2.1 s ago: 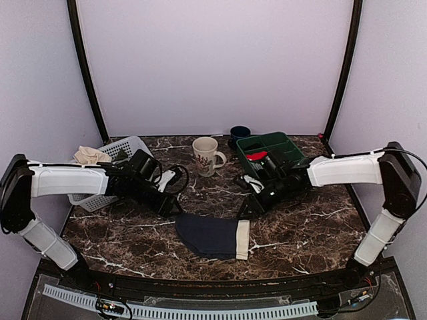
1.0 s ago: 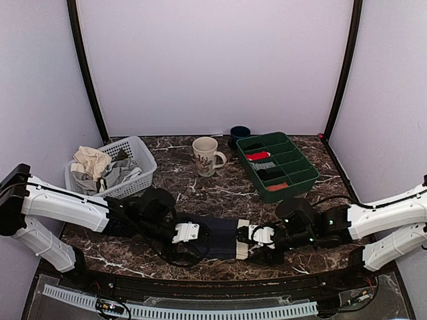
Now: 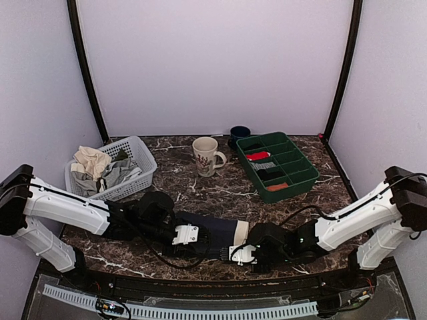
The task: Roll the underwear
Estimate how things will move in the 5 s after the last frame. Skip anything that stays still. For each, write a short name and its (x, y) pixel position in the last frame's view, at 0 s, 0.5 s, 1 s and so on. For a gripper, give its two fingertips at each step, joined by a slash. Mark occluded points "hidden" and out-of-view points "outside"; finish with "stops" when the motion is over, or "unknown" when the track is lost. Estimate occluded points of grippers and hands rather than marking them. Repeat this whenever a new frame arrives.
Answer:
navy underwear with cream waistband: (213, 235) (213, 235) (213, 235) (203, 240) (199, 240) (199, 239) (199, 241) (199, 239) stops
robot's left gripper: (202, 238)/(199, 255) (202, 250)/(198, 262) (204, 253)/(203, 254) (191, 253)/(191, 254) (189, 247)/(188, 248) (194, 237)/(194, 238) (192, 247)/(192, 248) (194, 243)/(194, 243) (199, 232)/(199, 232) stops
robot's right gripper: (239, 258)/(239, 256) (239, 255)/(239, 255) (239, 255)/(239, 255) (232, 257)/(232, 257) (229, 251)/(229, 251) (230, 246)/(230, 242) (218, 231)/(218, 230) (223, 245)/(223, 245) (226, 245)/(227, 242) (234, 233)/(239, 220) (229, 249)/(229, 233)

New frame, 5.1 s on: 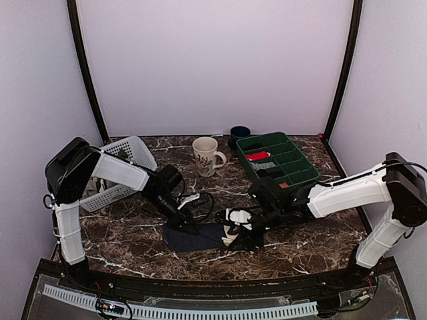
navy underwear with cream waistband: (199, 237) (198, 236) (199, 236) (199, 234) (199, 231) (198, 231) (197, 231) (197, 229) (197, 227) (197, 225) (200, 224)
robot's left gripper: (198, 233)/(198, 234) (198, 234)/(198, 234) (197, 233)/(197, 233) (196, 224)/(196, 224) (191, 221)/(191, 221) (191, 223)/(191, 223) (189, 219)/(189, 220) (182, 222)/(183, 222) (184, 219)/(184, 220) (182, 216)/(183, 219) (166, 178)/(179, 192)
robot's right gripper: (229, 249)/(229, 235) (227, 238)/(227, 238) (227, 229)/(227, 228) (230, 235)/(231, 234) (229, 232)/(229, 232) (220, 219)/(221, 218) (226, 226)/(226, 226) (226, 225)/(227, 225) (224, 210)/(225, 210) (224, 215)/(229, 215) (227, 194)/(240, 190)

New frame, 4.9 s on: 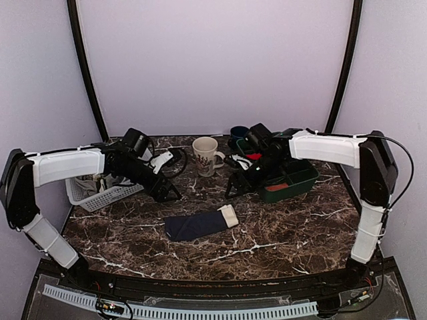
navy underwear with cream waistband: (200, 224) (200, 224) (201, 225) (201, 222) (202, 222) (207, 228) (206, 229) stops
robot's left gripper: (168, 184)/(180, 198) (188, 210)/(199, 218) (192, 226)/(205, 228) (176, 212)/(193, 221) (164, 236)/(183, 243) (178, 219)/(196, 224) (184, 208)/(201, 214) (157, 164)/(177, 172) (182, 220)/(199, 225) (198, 243)/(211, 247) (199, 244)/(211, 248)
robot's right gripper: (227, 197)/(240, 193) (218, 211)/(225, 210) (219, 227)/(224, 226) (214, 191)/(219, 190) (223, 209)/(227, 207) (230, 234)/(233, 233) (218, 244)/(223, 242) (231, 225)/(236, 224) (223, 243)/(227, 242) (219, 252)/(221, 251) (216, 252)/(219, 252)

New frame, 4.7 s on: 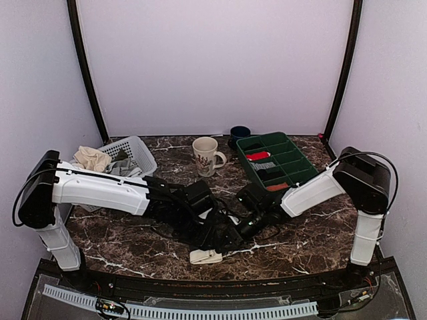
robot's left gripper: (200, 243)/(213, 247) (200, 246)/(203, 247) (208, 245)/(208, 245) (218, 246)/(218, 246) (212, 249)/(216, 251) (207, 233)/(213, 236) (193, 252)/(193, 252) (198, 251)/(199, 252) (198, 254)/(198, 254) (200, 253)/(200, 253) (195, 242)/(200, 249)
robot's right gripper: (217, 252)/(220, 252) (216, 252)/(219, 252) (215, 252)/(217, 252) (215, 252)/(217, 252) (216, 253)/(218, 253) (223, 251)/(226, 251) (222, 250)/(226, 251) (219, 252)/(221, 253) (226, 242)/(230, 242) (210, 236)/(214, 237) (213, 245)/(216, 245)

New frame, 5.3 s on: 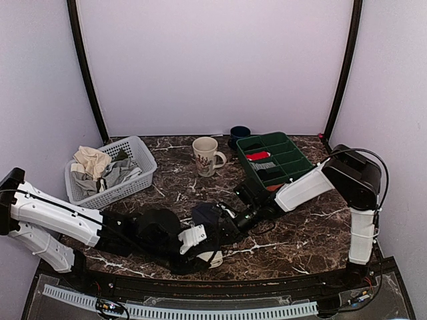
robot's left gripper: (205, 249)/(209, 266) (210, 255)/(211, 272) (208, 259)/(209, 262) (210, 256)/(210, 258) (204, 249)/(206, 266) (205, 253)/(206, 272) (209, 259)/(209, 262) (208, 254)/(209, 256) (209, 254)/(209, 255) (207, 252)/(207, 252) (208, 251)/(208, 251)
robot's right gripper: (213, 245)/(216, 245) (214, 246)/(216, 246) (214, 246)/(216, 246) (214, 246)/(216, 246) (214, 246)/(216, 246) (215, 247)/(216, 247) (215, 247)/(216, 247) (220, 240)/(225, 238) (246, 212)/(256, 201) (250, 213)/(259, 199) (222, 256)/(222, 242)

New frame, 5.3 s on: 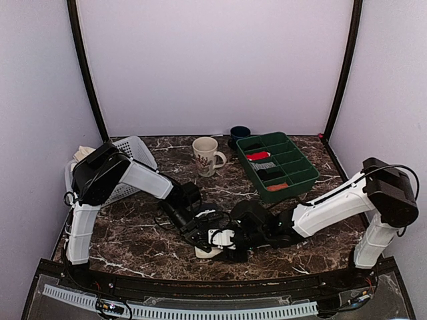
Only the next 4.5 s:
navy underwear with cream waistband: (207, 232) (207, 232) (206, 232) (207, 233) (207, 235) (208, 235) (209, 237) (209, 238) stops
robot's left gripper: (208, 251)/(208, 251) (208, 251)/(208, 251) (205, 250)/(206, 249) (175, 213)/(178, 217) (185, 233)/(187, 245) (204, 245)/(204, 258) (207, 255)/(207, 258) (208, 253)/(208, 255) (207, 256)/(206, 257) (206, 257)/(206, 258)
robot's right gripper: (213, 260)/(212, 246) (212, 260)/(210, 243) (212, 253)/(212, 250) (212, 257)/(212, 254) (212, 256)/(212, 255) (212, 258)/(212, 257) (214, 258)/(214, 257) (228, 250)/(230, 241) (220, 262)/(220, 248) (214, 258)/(213, 257)

